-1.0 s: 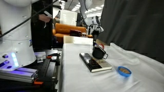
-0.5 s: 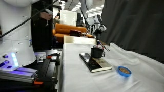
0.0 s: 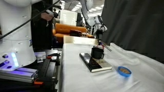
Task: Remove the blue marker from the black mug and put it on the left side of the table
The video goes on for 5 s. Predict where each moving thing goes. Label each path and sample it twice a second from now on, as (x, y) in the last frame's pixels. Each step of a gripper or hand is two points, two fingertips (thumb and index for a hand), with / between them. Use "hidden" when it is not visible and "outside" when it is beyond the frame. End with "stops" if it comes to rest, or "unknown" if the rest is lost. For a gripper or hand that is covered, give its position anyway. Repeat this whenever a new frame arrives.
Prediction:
blue marker: (106, 47) (106, 47) (105, 47) (104, 47) (103, 46) (102, 46) (99, 46) (98, 46) (97, 46) (95, 45) (93, 45)
human hand: (52, 15)/(53, 16) (52, 16)/(53, 17) (52, 16)/(53, 17) (52, 16)/(53, 18) (51, 17)/(53, 19) (49, 18)/(51, 20) (48, 19)/(50, 20) (47, 19)/(50, 21) (47, 20)/(49, 21) (46, 21)/(48, 22) (44, 23)/(47, 24)
gripper: (100, 44)/(99, 45) (100, 45)/(99, 46) (100, 45)/(99, 46) (99, 45)/(99, 45) (99, 44)/(98, 45) (97, 44)/(97, 45) (95, 44)/(94, 44) (94, 44)/(93, 44) (93, 44)/(93, 44) (93, 44)/(92, 44) (90, 43)/(89, 43)

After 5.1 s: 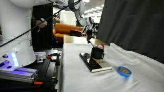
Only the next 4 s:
blue marker: (93, 45) (91, 45) (90, 45) (87, 49) (86, 52) stops
gripper: (89, 43)/(88, 43) (88, 43)/(87, 44) (87, 43)/(86, 44) (86, 43)/(85, 44) stops

